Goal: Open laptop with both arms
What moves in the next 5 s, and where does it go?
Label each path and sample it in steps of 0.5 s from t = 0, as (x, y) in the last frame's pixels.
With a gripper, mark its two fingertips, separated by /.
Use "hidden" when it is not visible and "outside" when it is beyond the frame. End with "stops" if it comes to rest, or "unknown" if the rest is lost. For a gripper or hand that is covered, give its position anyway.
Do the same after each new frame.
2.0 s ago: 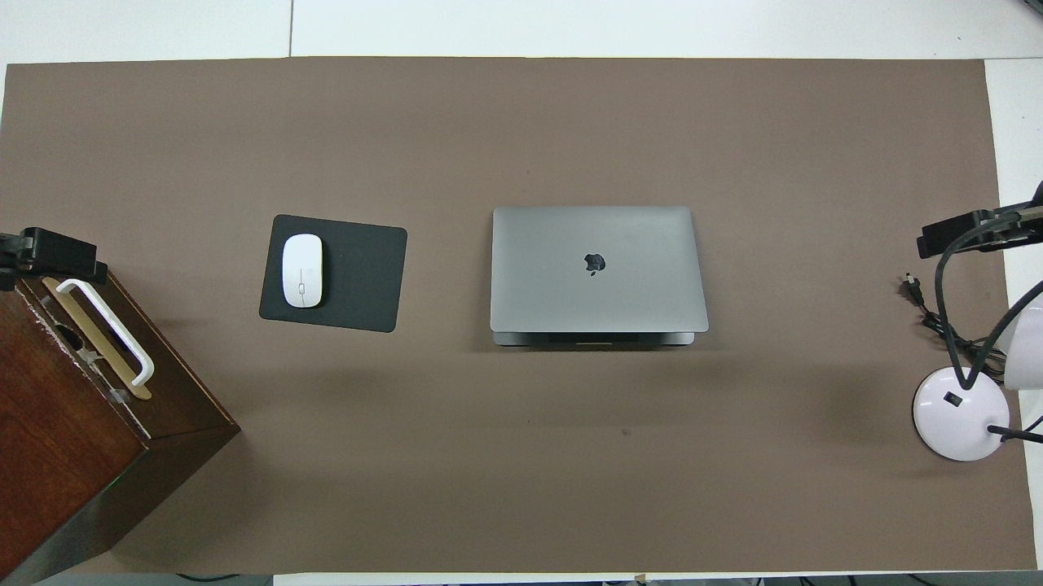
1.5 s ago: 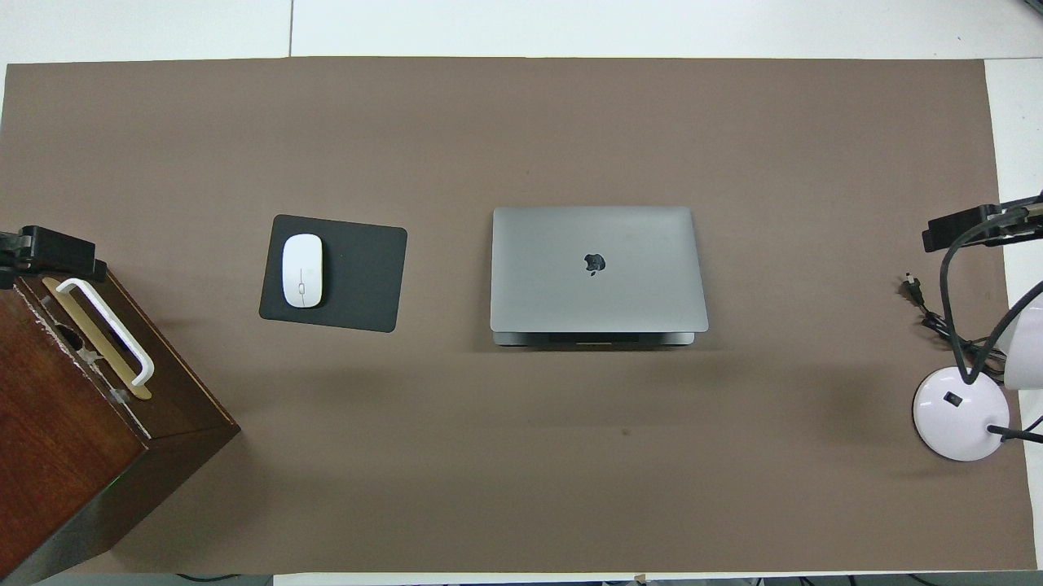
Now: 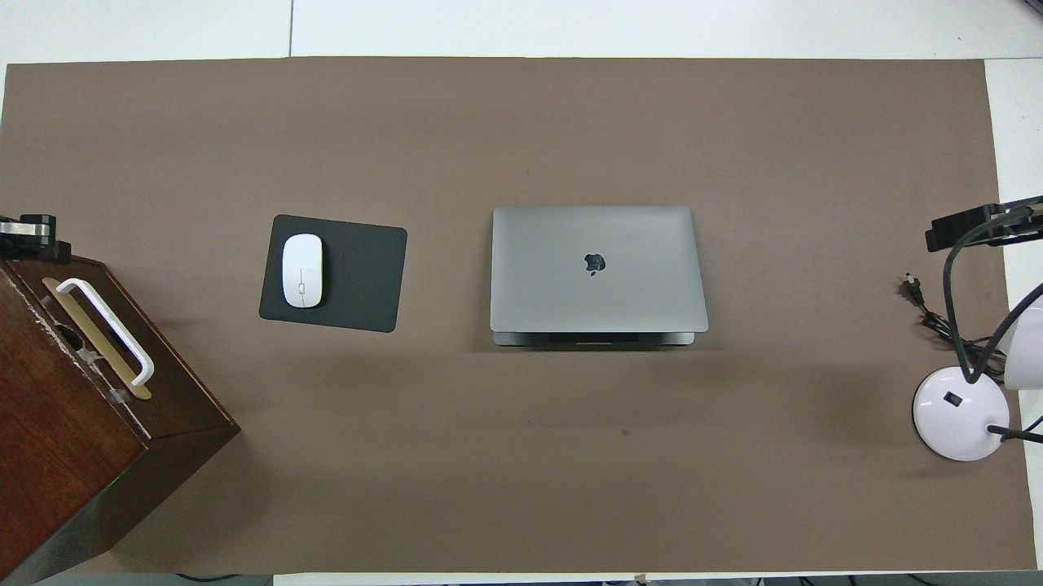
robot's left gripper: (60, 252)/(59, 252) (104, 256)/(104, 256) (183, 270)/(183, 270) (254, 302)/(253, 302) (322, 330)/(321, 330) (369, 344)/(369, 344) (424, 346)/(424, 346) (450, 347)/(449, 347) (468, 344)/(467, 344) (493, 331)/(492, 331) (499, 326)/(498, 325)
robot's right gripper: (1026, 228)/(935, 239) (1025, 227)/(935, 238) (1023, 227)/(933, 237) (922, 225)/(854, 223) (842, 253)/(793, 232) (744, 324)/(704, 306) (698, 369)/(671, 338) (660, 405)/(641, 362) (653, 414)/(632, 368) (650, 403)/(629, 354) (666, 377)/(641, 335)

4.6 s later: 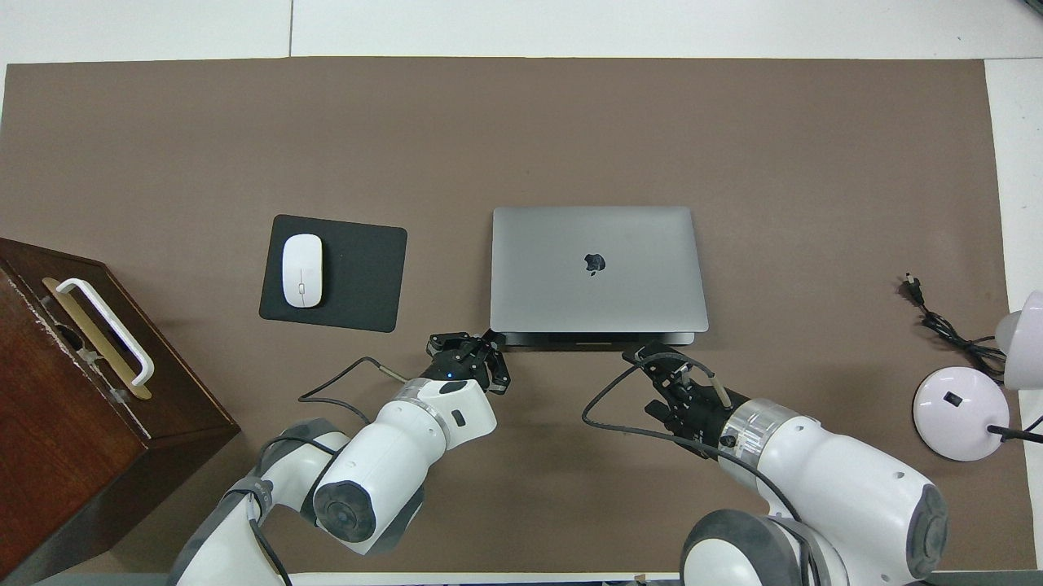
robot's right gripper: (650, 401)/(629, 353) (668, 375)/(642, 334) (668, 375)/(642, 334) (658, 364)/(631, 324) (650, 356)/(624, 315) (638, 340)/(612, 298) (631, 336)/(605, 293) (624, 319)/(597, 277) (620, 304)/(593, 262) (609, 286)/(582, 243) (597, 247)/(570, 202)

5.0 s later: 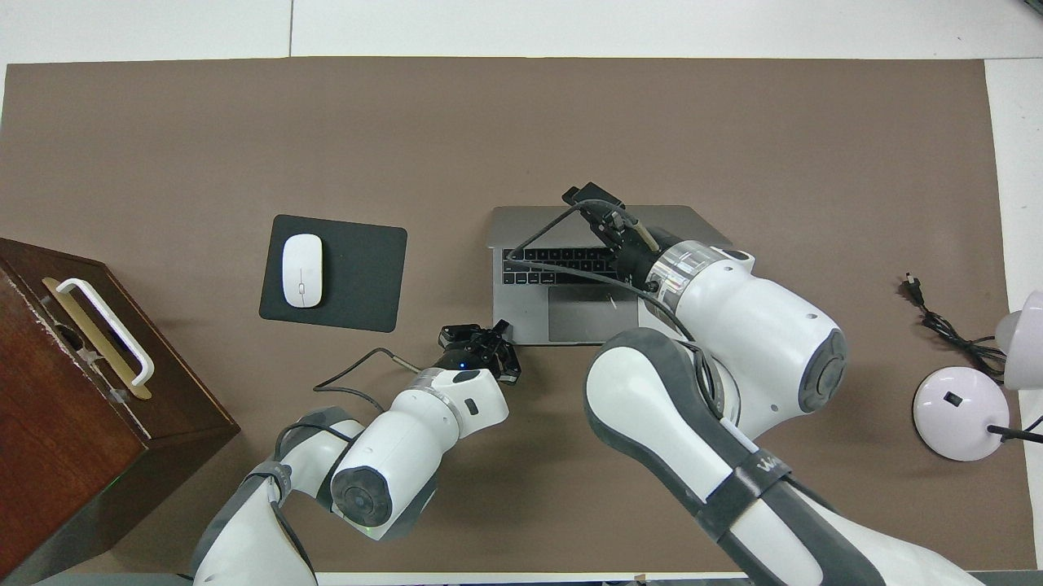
robot's left gripper: (505, 323)/(504, 322) (505, 323)/(504, 322) (505, 323)/(504, 322) (505, 323)/(504, 322) (505, 323)/(504, 322) (505, 322)/(504, 322) (512, 313)/(511, 313) (501, 308)/(501, 308) (475, 303)/(474, 303) (441, 294)/(440, 294) (372, 280)/(370, 280)
robot's right gripper: (597, 241)/(570, 196) (595, 190)/(571, 139) (602, 144)/(582, 87) (591, 112)/(571, 49) (647, 72)/(603, 2) (769, 101)/(708, 49) (976, 154)/(888, 134) (974, 242)/(886, 231) (1017, 261)/(929, 250) (1024, 270)/(936, 259) (1041, 289)/(948, 282)

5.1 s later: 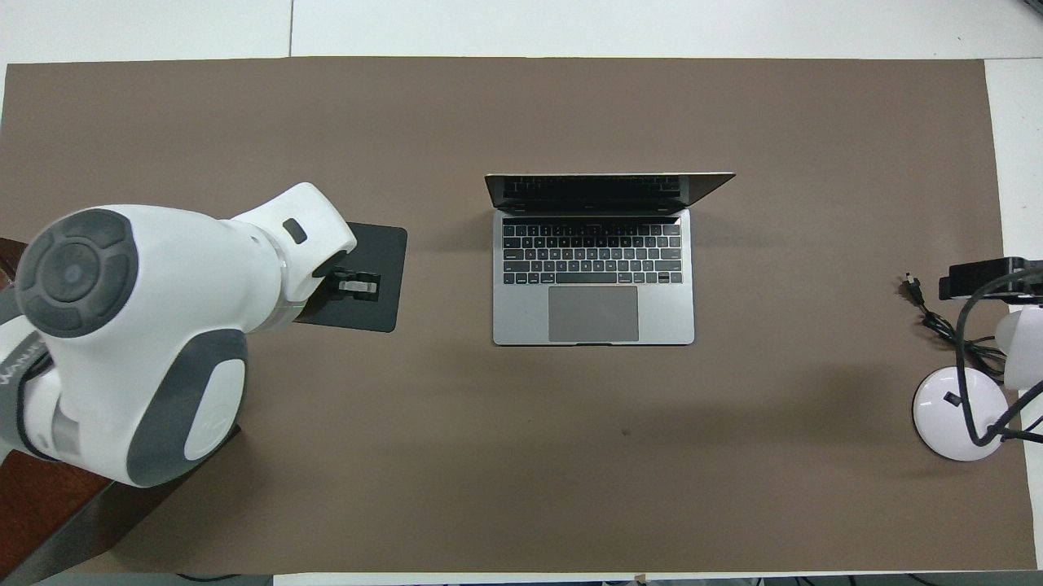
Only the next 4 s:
robot's left gripper: (358, 280)/(346, 279) (327, 281)/(255, 279) (210, 261)/(132, 265) (103, 275)/(23, 278) (78, 273)/outside (62, 265)/outside (97, 267)/(15, 271) stops

